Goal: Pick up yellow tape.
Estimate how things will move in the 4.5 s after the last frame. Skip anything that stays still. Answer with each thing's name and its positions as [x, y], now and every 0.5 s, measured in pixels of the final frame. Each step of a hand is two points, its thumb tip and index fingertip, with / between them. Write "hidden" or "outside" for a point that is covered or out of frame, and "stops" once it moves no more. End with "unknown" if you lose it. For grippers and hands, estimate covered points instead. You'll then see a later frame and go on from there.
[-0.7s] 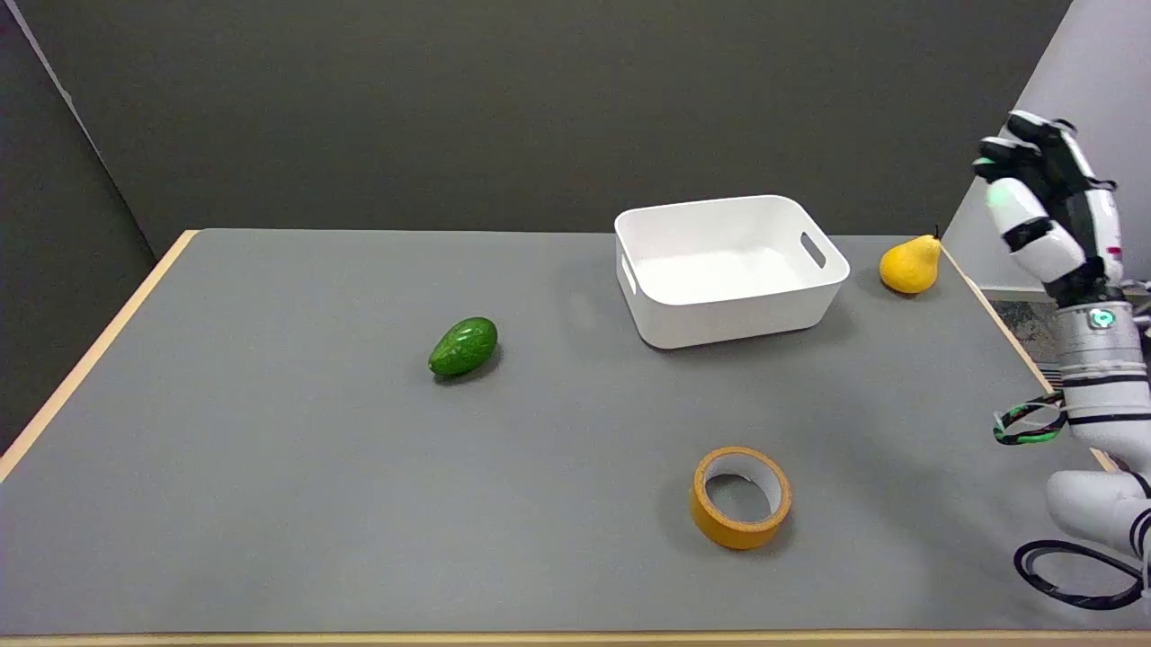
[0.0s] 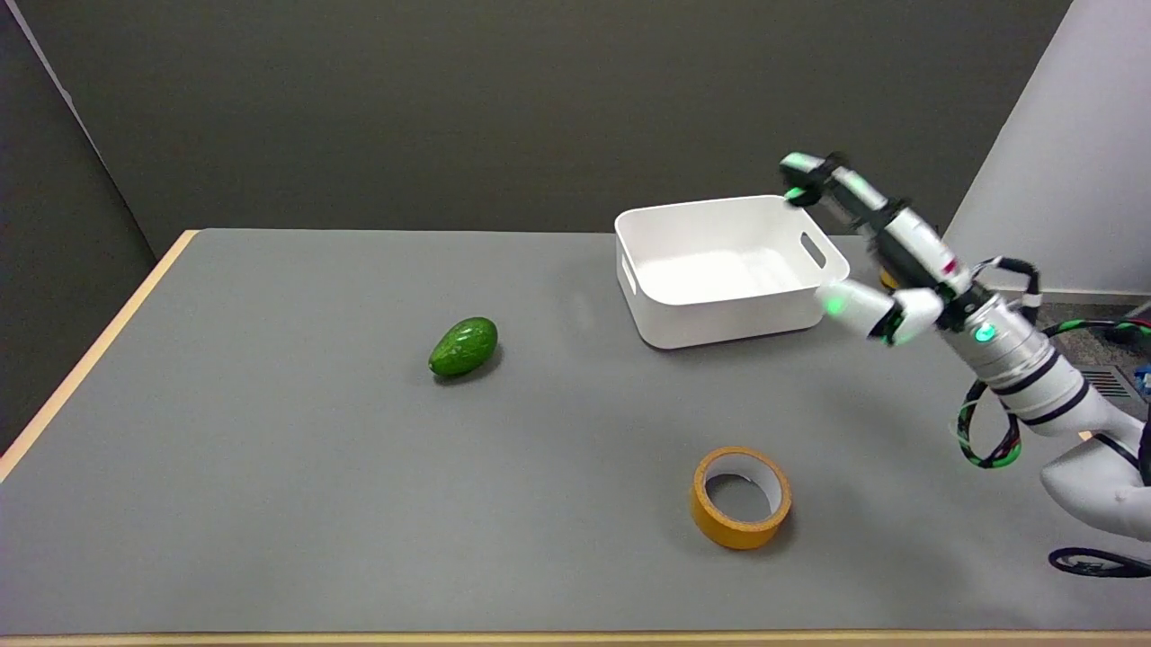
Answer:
yellow tape roll: [741, 498] [741, 498] [741, 498] [741, 498] [741, 498] [741, 496] [741, 494] [739, 491] [741, 494] [736, 449]
five-fingered robot hand: [820, 293]/[788, 198] [794, 405]/[748, 273] [779, 467]/[727, 324] [771, 498]/[719, 358] [762, 528]/[710, 392] [747, 536]/[698, 406] [732, 539]/[687, 414] [726, 541]/[688, 423] [725, 559]/[700, 451] [719, 516]/[701, 403]

